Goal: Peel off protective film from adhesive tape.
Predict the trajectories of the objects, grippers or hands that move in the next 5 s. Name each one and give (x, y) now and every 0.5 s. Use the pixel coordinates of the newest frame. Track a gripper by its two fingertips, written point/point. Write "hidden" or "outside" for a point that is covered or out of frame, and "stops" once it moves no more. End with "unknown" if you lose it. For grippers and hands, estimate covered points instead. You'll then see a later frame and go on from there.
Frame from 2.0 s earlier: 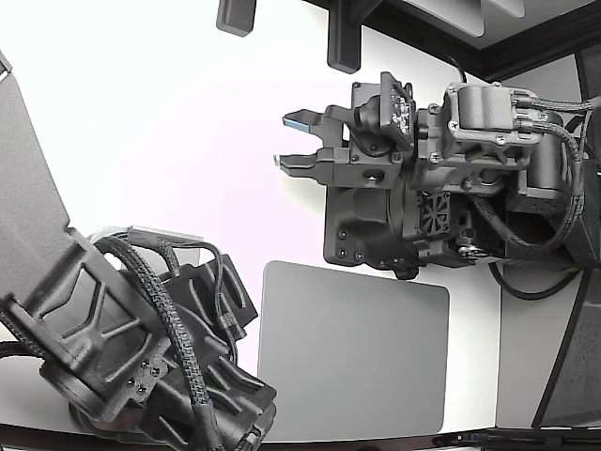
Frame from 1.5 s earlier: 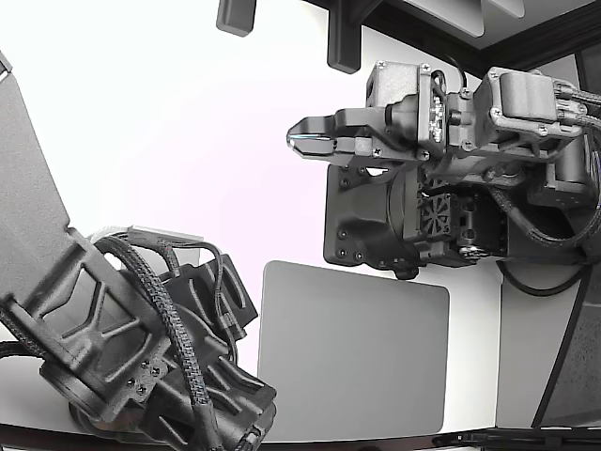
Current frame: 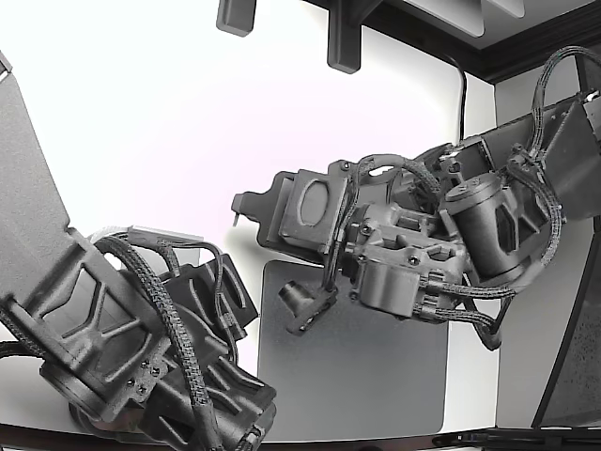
right gripper: (233, 202)/(235, 210) (226, 209)/(228, 217) (219, 216)/(221, 224) (211, 223)/(214, 230) stops

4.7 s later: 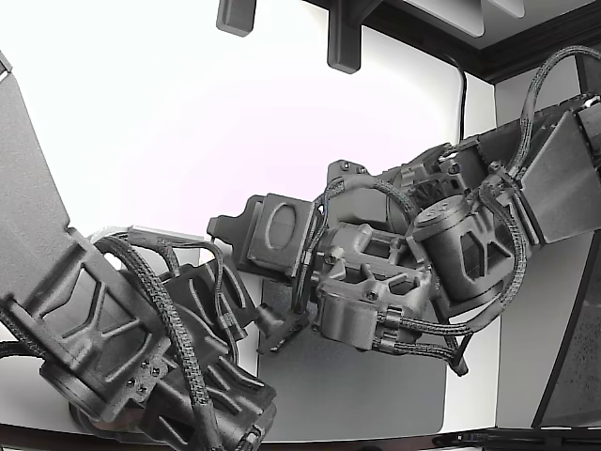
right gripper: (208, 225)/(210, 232) (208, 225)/(210, 232) (208, 225)/(210, 232) (208, 225)/(210, 233) (208, 227)/(210, 235) (208, 229)/(210, 237) (208, 232)/(210, 240) (210, 232)/(212, 240) (212, 234)/(213, 241) stops

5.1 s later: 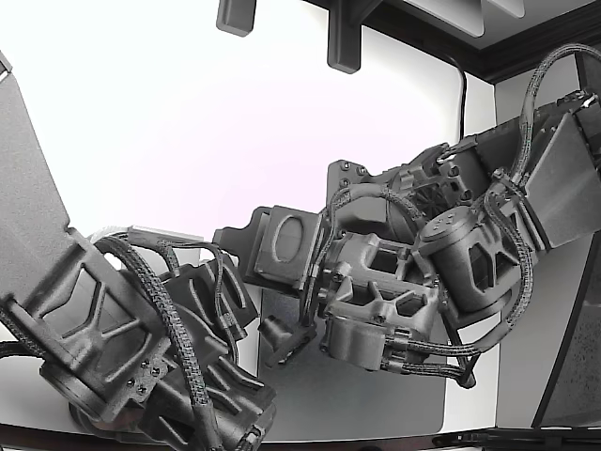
right gripper: (213, 238)/(214, 245) (212, 240)/(214, 248) (212, 243)/(213, 250) (213, 242)/(215, 250) (215, 243)/(217, 250) (218, 242)/(220, 250) (223, 241)/(224, 249) (254, 219)/(256, 228) (284, 123)/(272, 175) (295, 104)/(286, 146) (284, 116)/(276, 157)

